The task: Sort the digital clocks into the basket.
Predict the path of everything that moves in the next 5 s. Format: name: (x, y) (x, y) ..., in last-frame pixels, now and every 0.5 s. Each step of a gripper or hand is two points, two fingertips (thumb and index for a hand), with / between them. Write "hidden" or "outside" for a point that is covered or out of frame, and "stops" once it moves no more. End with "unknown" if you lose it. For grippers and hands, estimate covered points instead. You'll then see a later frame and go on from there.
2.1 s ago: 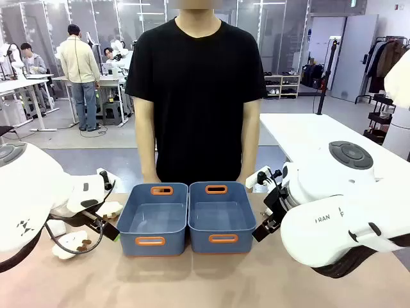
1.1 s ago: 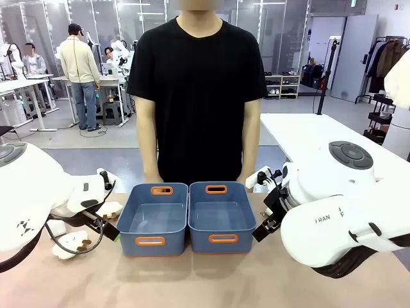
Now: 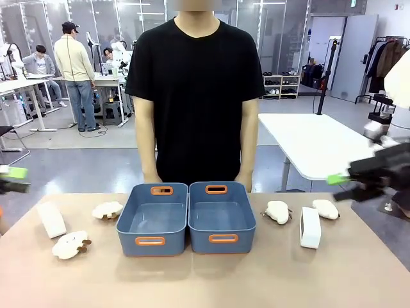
white digital clock: (52, 220) (52, 220) (52, 220) (52, 220) (52, 220) (52, 220) (52, 220) (52, 220) (51, 220) (48, 221) (42, 215)
white plush sheep: (326, 209) (326, 209) (326, 209) (326, 210) (319, 205) (285, 176) (232, 192) (179, 208) (168, 211) stops
hand on the left: (162, 191)/(158, 198) (165, 190)/(160, 198) (171, 188)/(166, 196) (177, 187)/(172, 195) (182, 185)/(178, 194) (181, 185)/(177, 194) (168, 185)/(164, 193) (156, 184)/(152, 192) (153, 187)/(149, 196) (153, 192)/(149, 201) (157, 190)/(153, 199)
hand on the right: (234, 185)/(240, 194) (243, 182)/(248, 191) (276, 182)/(280, 191) (310, 205)/(332, 210) (305, 203)/(325, 214) (278, 176)/(292, 185) (217, 191)/(230, 200) (157, 206)/(167, 215) (184, 153)/(181, 157) (242, 172)/(246, 171) (243, 178)/(247, 179)
robot's left gripper: (26, 176)/(31, 188) outside outside outside outside (21, 191)/(1, 205) (63, 200)/(37, 212) (66, 213)/(38, 224) (65, 215)/(41, 224) (60, 221)/(42, 227) (55, 214)/(39, 219)
robot's right gripper: (333, 199)/(327, 182) outside outside outside stops

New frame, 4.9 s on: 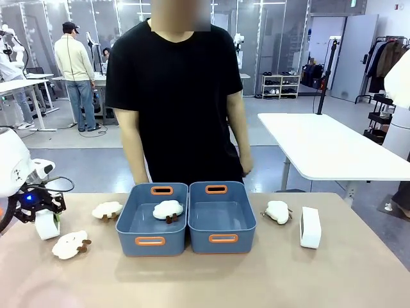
white digital clock: (47, 221) (21, 189) (22, 189) (32, 194) hidden hidden (0, 174) (20, 180) (20, 180) (61, 167) (164, 179)
white plush sheep: (108, 210) (108, 210) (108, 210) (106, 214) (111, 185) (151, 212) (162, 223) stops
hand on the left: (152, 191)/(148, 200) (176, 186)/(172, 195) (138, 189)/(120, 196) (120, 210)/(95, 218) (121, 183)/(101, 198) (165, 210)/(150, 224) (173, 205)/(159, 218) (185, 161)/(184, 168) (163, 184)/(159, 193) stops
hand on the right: (242, 176)/(245, 176) (246, 188)/(252, 191) (256, 191)/(262, 195) (240, 186)/(247, 192) (232, 184)/(238, 191) (238, 184)/(245, 192) (250, 185)/(252, 190) (264, 189)/(268, 191) (241, 185)/(247, 191) (239, 183)/(245, 189) (246, 184)/(249, 188)
robot's left gripper: (58, 219)/(42, 224) (34, 184)/(21, 190) (23, 187)/(16, 195) (56, 193)/(50, 200) outside outside outside (34, 178)/(33, 185) (33, 178)/(32, 185) (80, 168)/(74, 174) (190, 169)/(176, 173)

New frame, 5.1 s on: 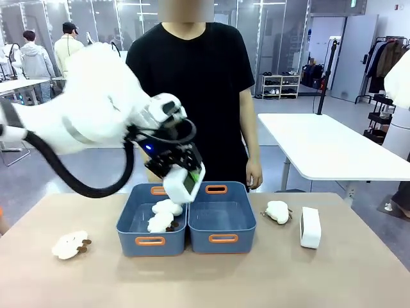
white digital clock: (184, 182) (202, 198) (215, 205) (218, 213) (217, 218) stops
white plush sheep: (277, 212) (277, 212) (277, 212) (277, 213) (254, 213) (216, 213) (177, 212) (161, 212) (160, 208) stops
hand on the left: (165, 186)/(161, 194) (170, 182)/(165, 191) (184, 178)/(180, 186) (193, 178)/(189, 186) (186, 179)/(181, 186) (172, 180)/(167, 186) (158, 181)/(152, 186) (156, 179)/(152, 184) (173, 180)/(168, 189) (199, 184)/(194, 193) (193, 192)/(189, 200)
hand on the right: (248, 184)/(250, 188) (245, 186)/(249, 191) (255, 188)/(258, 191) (259, 198)/(265, 207) (236, 209)/(245, 219) (198, 212)/(208, 222) (160, 216)/(171, 224) (144, 219)/(154, 227) (201, 154)/(195, 163) (271, 186)/(272, 191) (259, 178)/(260, 184)
robot's left gripper: (197, 177)/(182, 181) (212, 197)/(197, 199) (227, 204)/(212, 207) (229, 206)/(205, 211) (232, 204)/(205, 208) (214, 187)/(187, 194) (136, 146)/(127, 162) (8, 148)/(21, 171) outside outside outside
robot's right gripper: outside outside outside outside outside outside outside outside outside outside outside/(409, 197)

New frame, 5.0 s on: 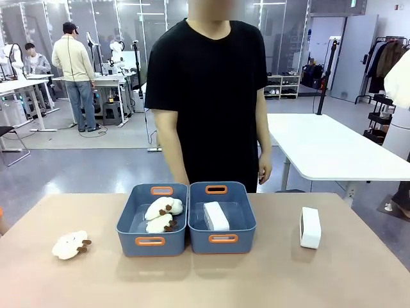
white digital clock: (310, 227) (310, 227) (310, 227) (310, 227) (310, 227) (305, 219) (296, 204) (335, 192) (387, 179) (356, 175) (259, 185)
white plush sheep: (71, 245) (71, 245) (71, 245) (71, 245) (71, 245) (87, 230) (114, 203) (137, 207) (160, 219) (169, 223) (169, 223)
hand on the left: (193, 192)/(189, 200) (180, 190)/(176, 198) (186, 189)/(181, 197) (145, 183)/(136, 186) (98, 213)/(68, 219) (102, 219)/(68, 231) (125, 196)/(104, 213) (145, 183)/(131, 200) (163, 172)/(155, 188) (165, 166)/(164, 171) (149, 186)/(144, 194)
hand on the right: (259, 178)/(260, 184) (258, 178)/(259, 182) (258, 184)/(259, 189) (263, 190)/(267, 194) (239, 186)/(244, 193) (226, 183)/(232, 192) (229, 183)/(235, 191) (239, 185)/(244, 191) (252, 188)/(256, 192) (264, 190)/(268, 193) (244, 183)/(248, 189)
robot's right gripper: outside/(409, 197) (375, 229)/(346, 215) (374, 229)/(346, 216) (332, 230)/(302, 219) (326, 235)/(296, 228) (310, 241)/(304, 239) (305, 226)/(290, 221) (263, 177)/(254, 169) (377, 175)/(379, 162) (339, 188)/(337, 177) (245, 202)/(233, 196)

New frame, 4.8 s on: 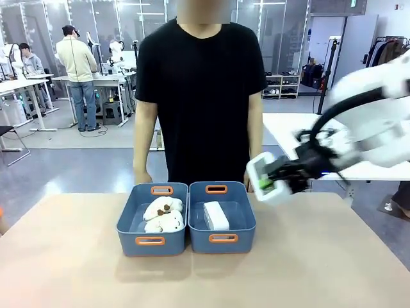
white digital clock: (268, 179) (246, 195) (235, 203) (231, 208) (227, 212) stops
hand on the left: (152, 184)/(147, 192) (145, 189)/(140, 197) (150, 190)/(145, 198) (163, 187)/(159, 195) (177, 185)/(172, 193) (167, 184)/(162, 193) (159, 184)/(154, 193) stops
hand on the right: (245, 186)/(249, 192) (243, 178)/(247, 184) (247, 176)/(251, 183) (255, 180)/(259, 186) (263, 183)/(266, 189) (248, 183)/(253, 190) (236, 184)/(242, 191) (233, 184)/(238, 192) stops
robot's right gripper: (271, 193)/(262, 186) (236, 208)/(222, 204) (247, 209)/(225, 206) (246, 204)/(221, 201) (246, 204)/(221, 201) (246, 204)/(221, 201) (250, 186)/(228, 176) (327, 203)/(318, 178) (407, 217)/outside stops

